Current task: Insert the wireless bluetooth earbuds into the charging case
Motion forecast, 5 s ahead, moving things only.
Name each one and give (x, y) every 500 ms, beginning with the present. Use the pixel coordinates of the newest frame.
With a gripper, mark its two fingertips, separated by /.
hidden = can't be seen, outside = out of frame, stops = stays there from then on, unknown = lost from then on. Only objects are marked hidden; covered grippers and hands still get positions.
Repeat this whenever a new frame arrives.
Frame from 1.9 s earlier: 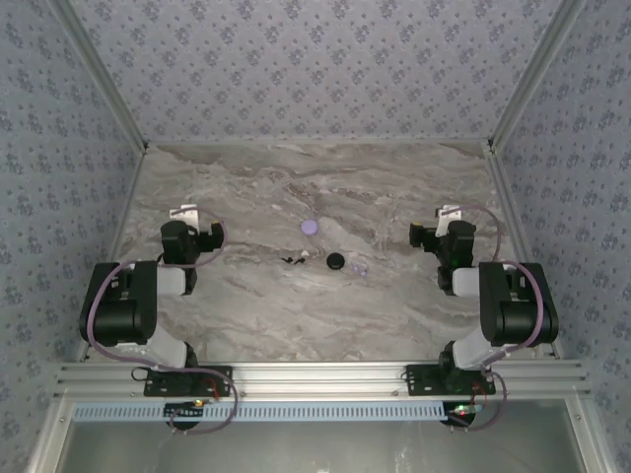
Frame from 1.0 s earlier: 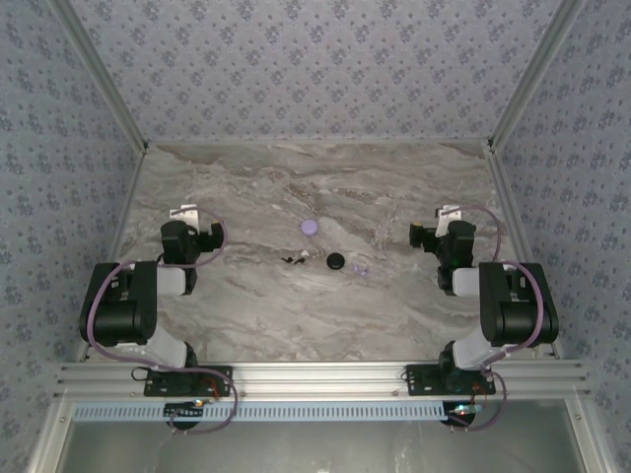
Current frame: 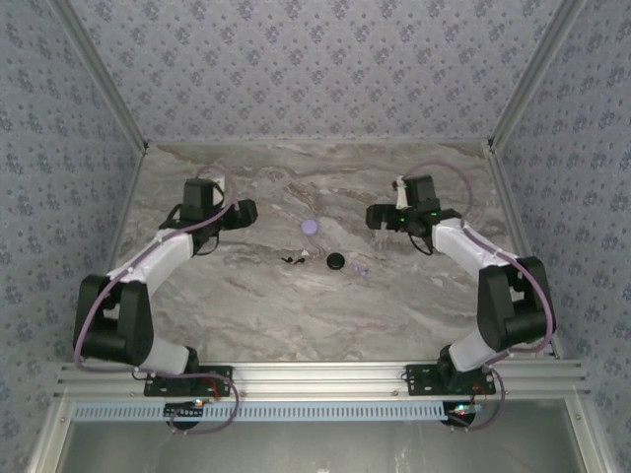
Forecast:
robot's left gripper: (225, 214)/(252, 209) (270, 215)/(281, 213) (285, 220)/(291, 219) (290, 226)/(295, 224) (292, 231)/(297, 230) (295, 241)/(301, 240) (285, 220)/(291, 219) (291, 225)/(295, 224) (292, 231)/(296, 230) (289, 237)/(293, 236) (283, 234)/(294, 229)
robot's right gripper: (372, 216)/(403, 217) (336, 218)/(347, 218) (326, 229)/(329, 229) (319, 231)/(322, 231) (316, 225)/(319, 226) (317, 222)/(321, 222) (325, 231)/(329, 231) (316, 233)/(319, 233) (315, 230)/(318, 230) (318, 227)/(322, 227) (320, 221)/(327, 223)

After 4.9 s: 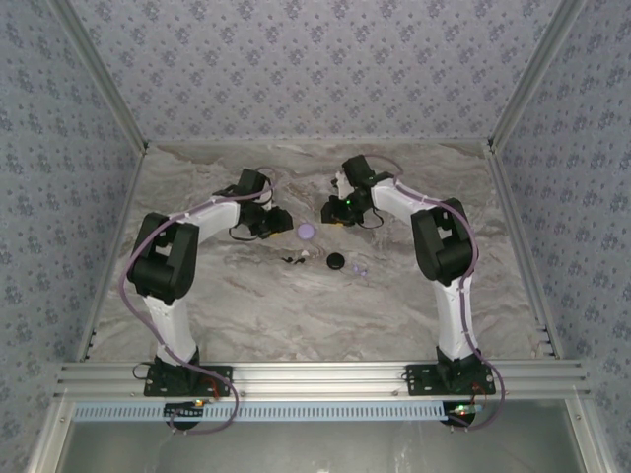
purple charging case: (306, 232) (306, 233) (306, 234) (305, 234) (304, 234) (304, 234) (303, 234) (303, 234) (302, 234) (302, 232) (311, 208)
robot's left gripper: (281, 232)/(291, 229) (289, 234)/(300, 228) (292, 235)/(302, 229) (297, 236)/(306, 230) (298, 235)/(305, 230) (302, 234)/(308, 229) (302, 234)/(307, 229) (299, 234)/(305, 230) (298, 234)/(305, 230) (300, 232)/(303, 230) (308, 213)/(311, 211)
robot's right gripper: (323, 222)/(330, 223) (313, 225)/(321, 227) (312, 228)/(318, 230) (311, 228)/(317, 230) (311, 228)/(317, 230) (312, 230)/(318, 232) (312, 230)/(318, 232) (312, 229)/(319, 232) (312, 229)/(319, 232) (313, 230)/(320, 232) (337, 210)/(346, 215)

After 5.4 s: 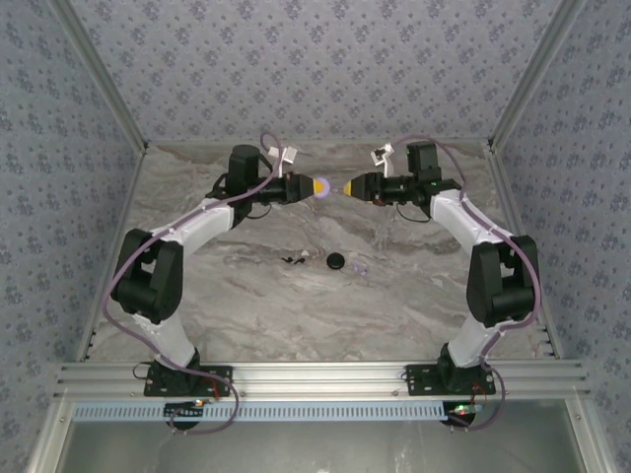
purple charging case: (319, 187) (325, 189) (326, 190) (327, 192) (327, 190) (327, 186) (328, 185) (329, 185) (327, 187) (328, 195) (330, 198)
robot's left gripper: (319, 189)/(321, 188) (324, 189)/(326, 189) (327, 192)/(329, 193) (327, 193)/(329, 193) (328, 193)/(331, 194) (328, 192)/(331, 193) (329, 190)/(332, 190) (329, 190)/(331, 190) (326, 193)/(328, 195) (329, 198)/(331, 202) (329, 204)/(331, 208)
robot's right gripper: (344, 190)/(351, 193) (333, 190)/(337, 190) (332, 191)/(335, 191) (333, 191)/(335, 191) (334, 188)/(335, 188) (334, 184)/(335, 184) (334, 183)/(336, 184) (334, 185)/(336, 185) (340, 192)/(348, 191) (334, 202)/(344, 198) (337, 200)/(347, 196)

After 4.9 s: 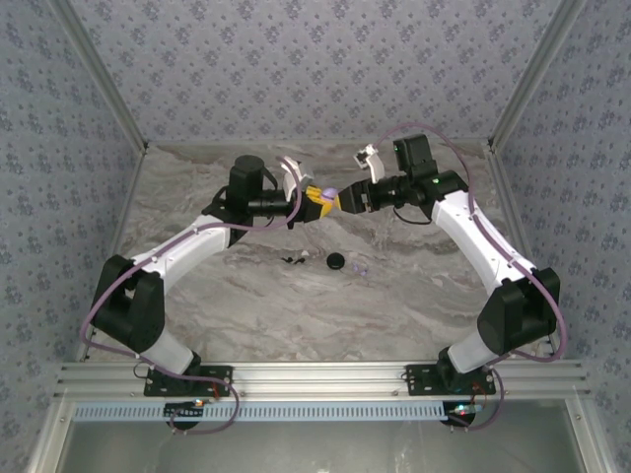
purple charging case: (329, 197) (332, 203) (320, 206) (317, 211) stops
purple earbud: (364, 273) (364, 273) (364, 273) (364, 273) hidden hidden hidden (376, 245) stops
robot's left gripper: (329, 201)/(330, 205) (330, 207)/(331, 211) (318, 211)/(320, 214) (316, 217)/(318, 220) stops
robot's right gripper: (336, 201)/(346, 198) (344, 194)/(356, 191) (366, 224)/(380, 224) (363, 263)/(375, 263) (361, 273)/(371, 273) (365, 268)/(372, 268) (369, 248)/(376, 249) (368, 244)/(379, 246) (366, 230)/(371, 231) (369, 238)/(371, 239) (374, 242)/(377, 242)

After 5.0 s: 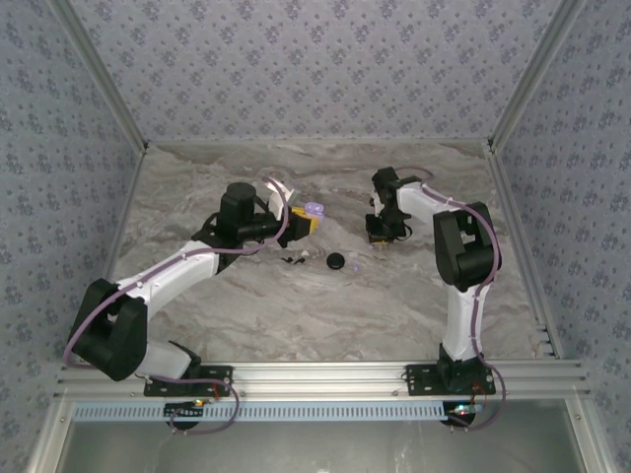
robot's right gripper: (374, 242)/(377, 242) (374, 249)/(377, 249) (371, 249)/(376, 249) (363, 250)/(373, 249) (365, 256)/(372, 255) (367, 259)/(370, 258) (365, 254)/(368, 254) (363, 247)/(367, 247) (362, 240)/(371, 239) stops

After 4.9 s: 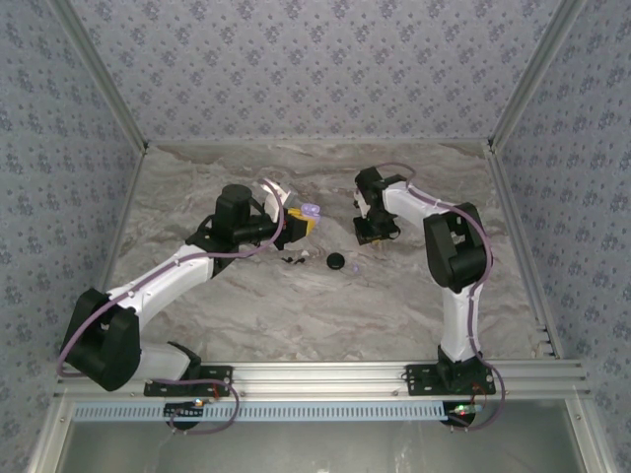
purple charging case: (310, 215) (309, 214) (311, 211) (317, 218) (320, 212) (324, 206) (328, 200) (329, 196) stops
purple earbud: hidden hidden (375, 245) (360, 226) (348, 206) (336, 186) (332, 185) stops
robot's left gripper: (309, 219)/(312, 222) (308, 218)/(311, 221) (310, 216)/(313, 218) (318, 222)/(321, 224) (321, 214)/(324, 215) (326, 210)/(328, 211) (329, 204)/(332, 205) (331, 200)/(333, 201) stops
robot's right gripper: (365, 242)/(372, 241) (368, 242)/(372, 241) (372, 242)/(376, 242) (359, 219)/(361, 220) (347, 194)/(349, 195) (337, 178)/(339, 178) (332, 177)/(334, 177) stops

